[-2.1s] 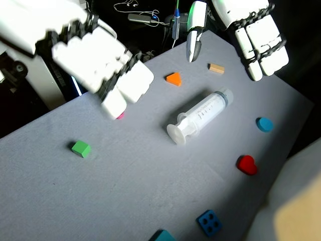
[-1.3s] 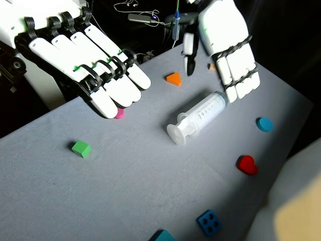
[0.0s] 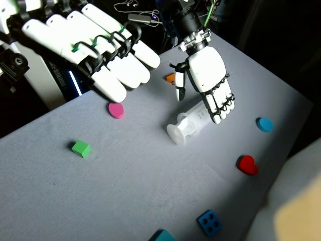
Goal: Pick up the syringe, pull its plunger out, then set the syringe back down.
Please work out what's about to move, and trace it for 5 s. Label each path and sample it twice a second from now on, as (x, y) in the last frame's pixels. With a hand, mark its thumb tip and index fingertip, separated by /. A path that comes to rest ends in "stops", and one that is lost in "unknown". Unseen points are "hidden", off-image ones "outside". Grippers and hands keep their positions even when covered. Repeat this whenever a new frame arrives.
large clear plastic syringe: (200, 116) (200, 116) (200, 116) (200, 116) (200, 116) (200, 116) (200, 116) (198, 114) (192, 112) (203, 109) (206, 107)
left robot hand: (113, 38)/(157, 66) (113, 38)/(157, 66) (113, 38)/(157, 67) (113, 37)/(158, 65) (113, 36)/(159, 62) (113, 36)/(158, 64) (113, 37)/(158, 65) (114, 36)/(159, 64) (118, 36)/(153, 71) (120, 41)/(146, 100) (133, 54)/(176, 103)
right robot hand: (179, 100)/(217, 123) (178, 106)/(214, 129) (176, 111)/(211, 136) (175, 116)/(210, 141) (176, 118)/(210, 143) (180, 116)/(209, 140) (183, 114)/(207, 138) (182, 113)/(205, 131) (176, 110)/(198, 129) (186, 106)/(208, 129) (188, 102)/(209, 127)

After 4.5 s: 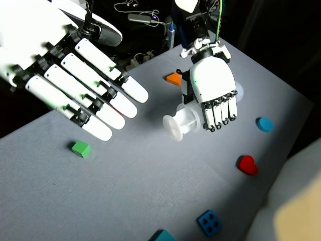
large clear plastic syringe: (203, 109) (206, 107) (209, 105) (211, 104) (213, 103) (213, 103) (214, 103) (214, 103) (213, 104) (209, 105) (203, 107)
left robot hand: (120, 41)/(146, 100) (133, 54)/(176, 103) (148, 83)/(195, 117) (163, 97)/(205, 129) (172, 105)/(211, 135) (176, 102)/(214, 131) (180, 101)/(219, 131) (183, 104)/(219, 133) (180, 105)/(214, 129) (176, 105)/(205, 127) (168, 106)/(195, 126)
right robot hand: (186, 106)/(208, 129) (188, 102)/(209, 127) (190, 99)/(211, 125) (191, 99)/(213, 123) (194, 98)/(217, 122) (194, 99)/(217, 123) (194, 99)/(217, 124) (194, 99)/(217, 124) (193, 99)/(215, 125) (189, 100)/(210, 127) (186, 100)/(207, 128)

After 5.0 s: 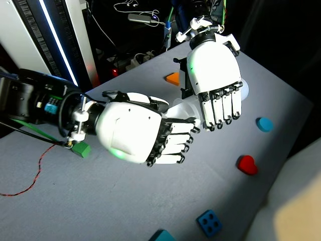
large clear plastic syringe: (203, 107) (196, 110) (192, 113) (188, 115) (185, 116) (184, 116) (186, 115) (188, 116) (190, 118) (191, 120) (188, 122)
left robot hand: (168, 106)/(195, 126) (160, 110)/(186, 128) (152, 115)/(177, 133) (144, 120)/(168, 138) (137, 124)/(161, 143) (133, 127)/(158, 146) (135, 127)/(160, 145) (137, 117)/(166, 152) (139, 103)/(174, 166) (139, 77)/(181, 145) (140, 67)/(176, 131)
right robot hand: (186, 100)/(207, 128) (186, 100)/(208, 128) (187, 100)/(209, 128) (188, 100)/(210, 128) (189, 100)/(212, 128) (192, 100)/(214, 127) (194, 99)/(217, 126) (196, 99)/(219, 124) (196, 99)/(219, 123) (197, 101)/(218, 124) (194, 106)/(212, 128)

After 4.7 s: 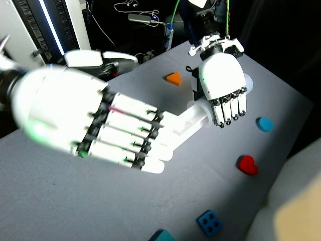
large clear plastic syringe: (191, 120) (186, 124) (181, 127) (178, 128) (176, 132) (174, 137) (172, 143) stops
left robot hand: (138, 63)/(184, 127) (141, 71)/(171, 134) (141, 71)/(168, 124) (143, 63)/(175, 108) (145, 59)/(179, 102) (146, 58)/(180, 101) (146, 57)/(181, 99) (146, 59)/(181, 99) (144, 62)/(182, 101) (144, 64)/(180, 100) (145, 65)/(165, 93)
right robot hand: (198, 103)/(218, 125) (191, 109)/(209, 130) (185, 112)/(201, 134) (182, 113)/(198, 135) (181, 114)/(198, 139) (179, 116)/(199, 145) (177, 117)/(201, 151) (177, 116)/(208, 150) (178, 114)/(220, 146) (182, 110)/(229, 139) (194, 104)/(229, 121)

